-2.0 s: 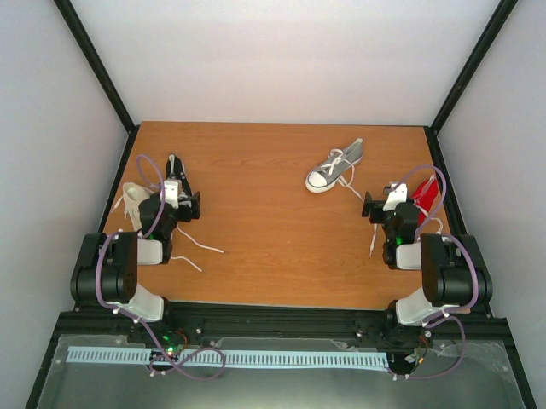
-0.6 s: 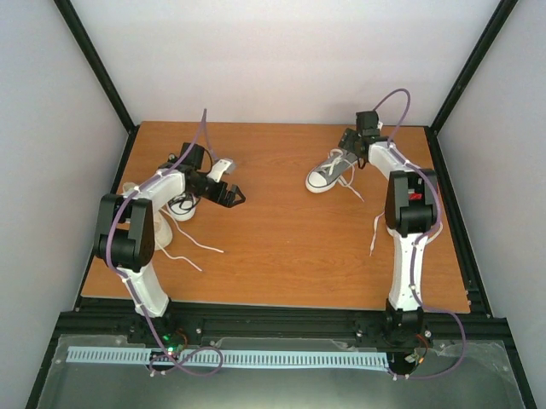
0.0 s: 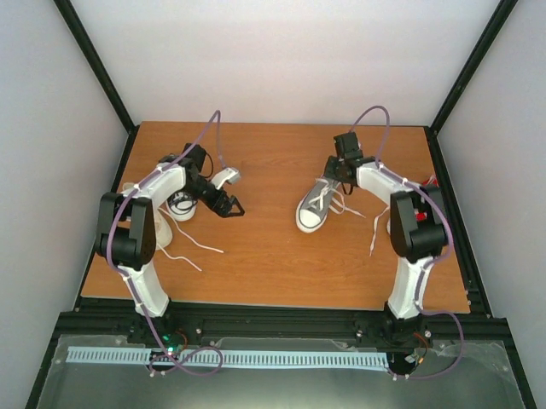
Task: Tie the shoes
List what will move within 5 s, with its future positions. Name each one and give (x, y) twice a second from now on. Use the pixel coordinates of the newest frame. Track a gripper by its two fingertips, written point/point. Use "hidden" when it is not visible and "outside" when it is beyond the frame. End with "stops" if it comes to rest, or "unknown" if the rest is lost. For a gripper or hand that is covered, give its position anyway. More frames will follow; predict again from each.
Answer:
gray sneaker with white laces: (316, 203) (306, 191) (310, 191) (313, 191) (306, 208) (299, 225) (294, 237) stops
robot's left gripper: (230, 202)/(244, 214) (244, 197)/(252, 214) (282, 196)/(283, 219) (305, 205)/(304, 222) (281, 212)/(281, 212) (248, 210)/(248, 211) (239, 209)/(239, 209) (244, 218)/(245, 218) (261, 245)/(261, 246) (271, 256)/(271, 257) (268, 249)/(268, 249)
robot's right gripper: (334, 170)/(335, 171) (314, 150)/(315, 150) (314, 143)/(315, 143) (317, 143)/(318, 143) (346, 156)/(347, 156) (313, 196)/(314, 196) (314, 196)/(334, 197) (336, 249)/(353, 250) (343, 254)/(343, 254) (311, 232)/(311, 232) (311, 222)/(312, 222)

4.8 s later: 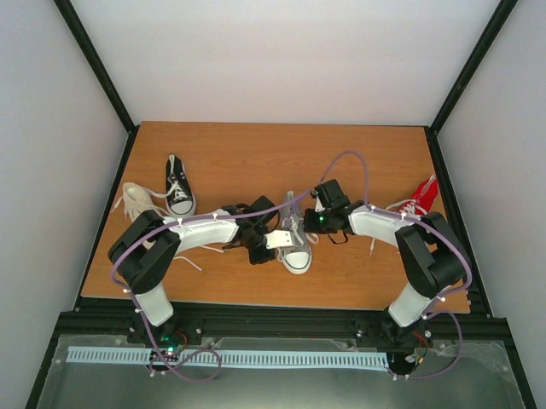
robot's left gripper: (274, 258)/(274, 258) (248, 203)/(249, 203) (244, 206)/(245, 206) (246, 208)/(246, 208) (258, 195)/(258, 195) (262, 195)/(263, 195) (265, 194)/(265, 194) (267, 193)/(267, 193) (262, 184)/(272, 206) (278, 194)/(285, 213) (291, 200)/(294, 209)
robot's right gripper: (305, 225)/(305, 225) (316, 188)/(316, 188) (268, 196)/(272, 194) (269, 201)/(280, 192) (265, 211)/(269, 201) (264, 201)/(269, 196) (264, 198)/(267, 193) (267, 194)/(267, 193) (289, 185)/(289, 185) (307, 184)/(307, 184) (310, 187)/(310, 187)

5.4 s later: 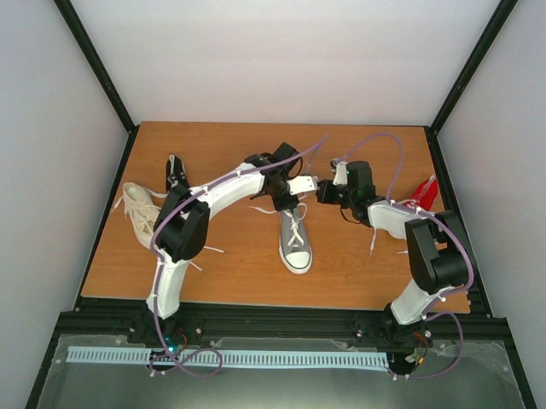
robot's left gripper: (291, 198)/(295, 208) (293, 206)/(293, 206) (294, 198)/(294, 199) (294, 203)/(294, 203) (294, 203)/(294, 203) (292, 202)/(292, 202) (290, 201)/(290, 201) stops
robot's right gripper: (312, 187)/(312, 187) (311, 188)/(311, 188) (303, 196)/(303, 196) (293, 213)/(299, 212) (309, 205)/(324, 203) (297, 209)/(306, 206) (305, 203)/(306, 203) (304, 204)/(307, 203) (287, 214)/(289, 213) (295, 206)/(299, 204) (300, 201)/(303, 200)

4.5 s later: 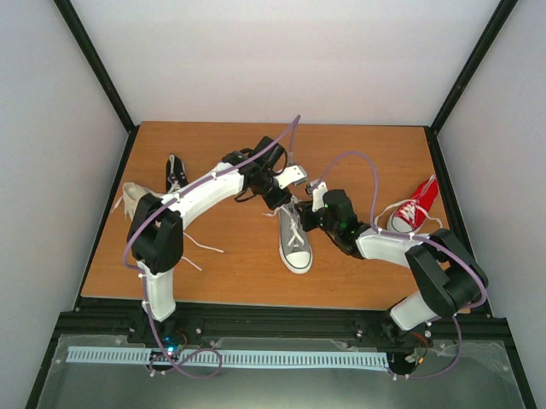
robot's left gripper: (288, 201)/(288, 201) (287, 200)/(288, 201) (282, 208)/(282, 208) (284, 210)/(284, 211) (276, 201)/(276, 201) (274, 201)/(275, 201) (275, 200)/(275, 201) (276, 199)/(280, 208) (281, 206)/(282, 207) stops
robot's right gripper: (295, 206)/(299, 204) (300, 201)/(303, 200) (295, 202)/(299, 201) (296, 203)/(300, 201) (294, 207)/(301, 203) (282, 204)/(290, 198) (280, 205)/(281, 204) (283, 211)/(283, 211) (283, 213)/(283, 213) (292, 205)/(296, 201) (285, 220)/(287, 217)

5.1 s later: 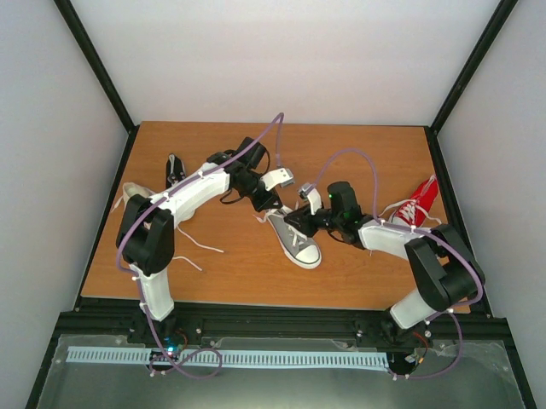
robot's left gripper: (281, 206)/(281, 206) (281, 206)/(281, 206) (281, 204)/(281, 204) (281, 202)/(281, 202) (281, 202)/(282, 202) (282, 200)/(282, 201) (282, 201)/(282, 201) (281, 200)/(281, 200) (280, 201)/(285, 209) (261, 204)/(266, 226) (263, 208)/(267, 230)
robot's right gripper: (285, 219)/(287, 217) (286, 212)/(290, 209) (284, 209)/(289, 206) (283, 216)/(287, 213) (285, 210)/(290, 207) (284, 209)/(288, 205) (280, 206)/(286, 202) (281, 208)/(281, 208) (283, 218)/(284, 218) (285, 216)/(286, 216) (288, 219)/(289, 218)

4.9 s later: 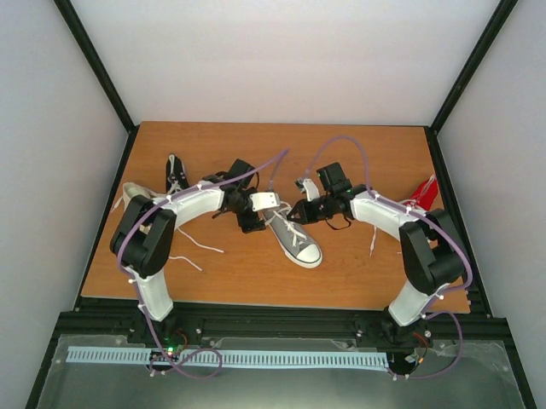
robot's left gripper: (260, 207)/(265, 229) (264, 219)/(264, 220) (267, 215)/(267, 216) (267, 213)/(267, 213) (266, 214)/(267, 214) (266, 214)/(266, 214) (265, 216)/(265, 217) (265, 216)/(265, 216) (265, 216)/(265, 216) (256, 220)/(256, 220) (226, 235)/(227, 235)
robot's right gripper: (288, 218)/(289, 218) (293, 217)/(294, 217) (289, 217)/(290, 217) (294, 214)/(295, 214) (304, 219)/(308, 219) (302, 228)/(317, 227) (302, 228)/(303, 228) (299, 216)/(300, 216) (297, 226)/(297, 226) (333, 231)/(333, 231) (351, 235)/(351, 234)

